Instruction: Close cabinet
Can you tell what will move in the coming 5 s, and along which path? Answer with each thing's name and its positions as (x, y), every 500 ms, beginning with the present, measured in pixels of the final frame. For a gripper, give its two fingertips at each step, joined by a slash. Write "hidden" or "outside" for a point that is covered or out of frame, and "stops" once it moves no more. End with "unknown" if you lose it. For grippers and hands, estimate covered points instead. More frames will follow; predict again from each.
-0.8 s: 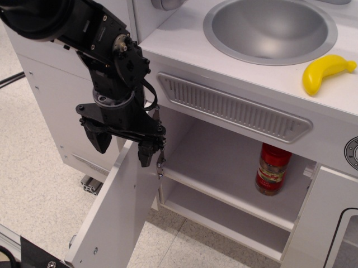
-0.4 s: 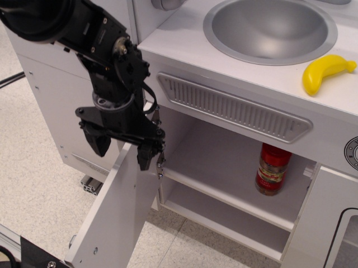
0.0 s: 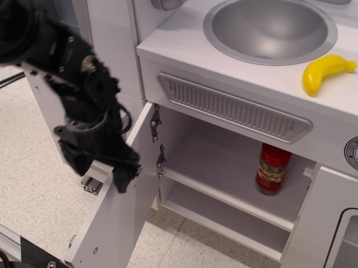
white cabinet door with gray handle: (119, 211) (119, 211) (147, 221) (180, 209) (190, 206) (192, 205) (197, 202) (206, 196) (219, 181) (226, 171) (226, 170)
black robot gripper: (81, 175)/(122, 193) (85, 205)/(128, 222) (126, 219)/(173, 233) (175, 215)/(226, 223) (169, 212)/(221, 225) (130, 216)/(175, 236) (137, 215)/(179, 233) (161, 213)/(203, 225) (197, 214)/(239, 214) (215, 211)/(256, 206) (205, 217)/(247, 214)

